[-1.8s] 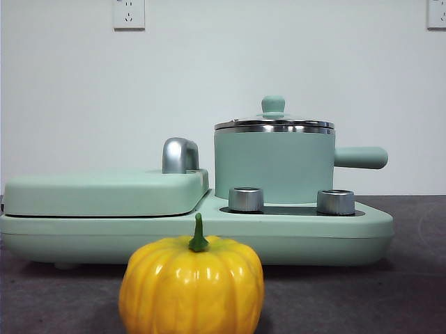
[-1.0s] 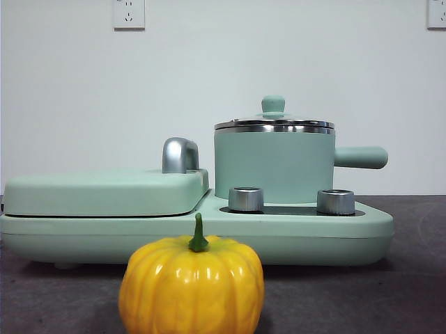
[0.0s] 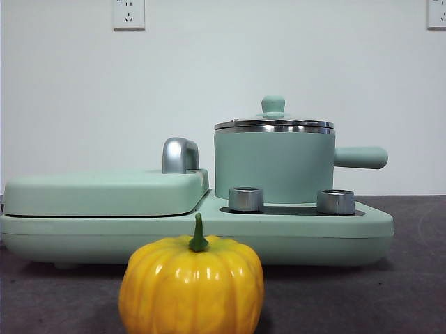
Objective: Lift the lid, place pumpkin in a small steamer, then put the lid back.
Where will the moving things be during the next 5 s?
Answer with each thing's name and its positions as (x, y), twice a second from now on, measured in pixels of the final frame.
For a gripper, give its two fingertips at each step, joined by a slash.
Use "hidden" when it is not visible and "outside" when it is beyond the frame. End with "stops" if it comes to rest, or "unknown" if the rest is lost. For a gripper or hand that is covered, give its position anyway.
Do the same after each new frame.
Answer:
left gripper: outside outside (25, 9)/(21, 14) (44, 16)/(28, 23) (82, 6)/(60, 13) (152, 12)/(129, 23) (226, 34)/(200, 50) (267, 60)/(241, 73) (285, 81)/(259, 92) (291, 97)/(264, 106) (289, 101)/(271, 107)
right gripper: outside outside outside (434, 28)/(439, 34) (426, 24)/(431, 31) (423, 19)/(428, 26) (422, 16)/(427, 23) (422, 16)/(427, 23) (420, 26)/(437, 33) (416, 36)/(443, 43) (415, 38)/(442, 45)

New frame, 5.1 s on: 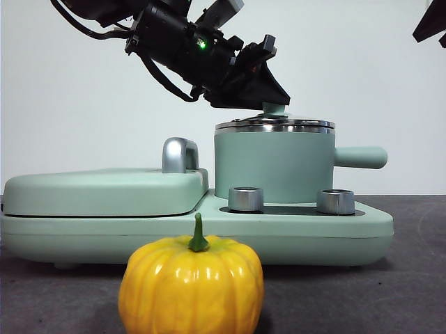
glass lid with green knob: (275, 118) (275, 117) (264, 91) (234, 56) (166, 36) (111, 49) (88, 52) (69, 46) (58, 41) stops
yellow pumpkin: (192, 287) (192, 287) (192, 287) (192, 287) (192, 287) (192, 287) (192, 287) (192, 287) (192, 287) (187, 289) (181, 289)
left gripper: (289, 102)/(273, 106) (289, 101)/(273, 106) (278, 69)/(262, 76) (248, 30)/(232, 37) (185, 10)/(169, 14) (136, 25)/(120, 31) (114, 30)/(99, 35) (92, 24)/(76, 29) (78, 18)/(63, 24) stops
right gripper: (415, 38)/(442, 45) (415, 38)/(442, 45) (414, 37)/(441, 45) (411, 36)/(438, 44) (391, 25)/(414, 39) (346, 13)/(366, 35) (287, 40)/(305, 62) (232, 106)/(259, 117) (189, 188)/(227, 179) (180, 282)/(217, 252) (175, 305)/(209, 272)

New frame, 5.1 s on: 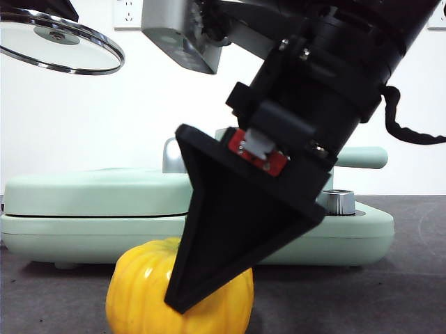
yellow pumpkin: (180, 289) (225, 195) (308, 75) (323, 47) (307, 69) (293, 111) (290, 145) hidden hidden hidden hidden
right gripper: (174, 306)/(207, 273) (213, 169)/(256, 170) (284, 42)/(342, 67) (299, 22)/(354, 44) (285, 50)/(336, 62) (271, 97)/(317, 103) (264, 140)/(305, 144) (257, 153)/(297, 157) (249, 139)/(292, 143) (250, 99)/(294, 106) (271, 73)/(315, 85)

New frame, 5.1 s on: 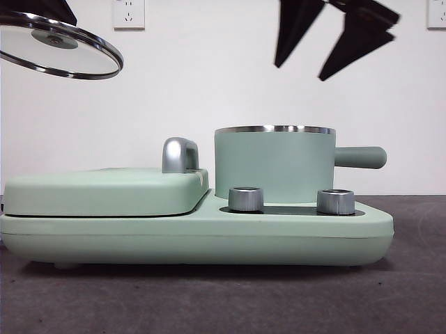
glass lid with green knob: (56, 45) (71, 42) (123, 44) (191, 48) (245, 71) (261, 88) (271, 102) (274, 109) (274, 112) (274, 116) (274, 118)
left gripper: (76, 22)/(61, 28) (94, 17)/(79, 24) (148, 18)/(132, 25) (209, 19)/(193, 28) (259, 42)/(243, 51) (274, 62)/(258, 70) (283, 77)/(267, 85) (286, 85)/(270, 93) (286, 89)/(271, 96) (287, 95)/(271, 101) (288, 101)/(271, 107)
right gripper: (277, 66)/(321, 79) (338, 58)/(385, 73) (395, 42)/(443, 56) outside outside outside outside outside outside outside outside

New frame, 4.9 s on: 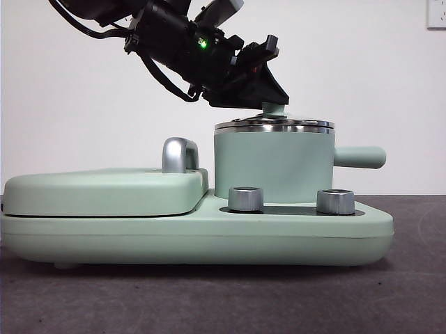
left gripper: (288, 102)/(272, 106) (290, 99)/(267, 107) (280, 81)/(251, 97) (231, 57)/(202, 80) (164, 44)/(135, 69) (100, 36)/(70, 62) (50, 35)/(19, 57) (15, 40)/(10, 47) (10, 41)/(5, 46) (3, 41)/(0, 47) outside
right gripper: outside outside outside outside outside (426, 22)/(445, 43) (401, 42)/(441, 63) (405, 50)/(418, 56) (404, 49)/(413, 54) stops

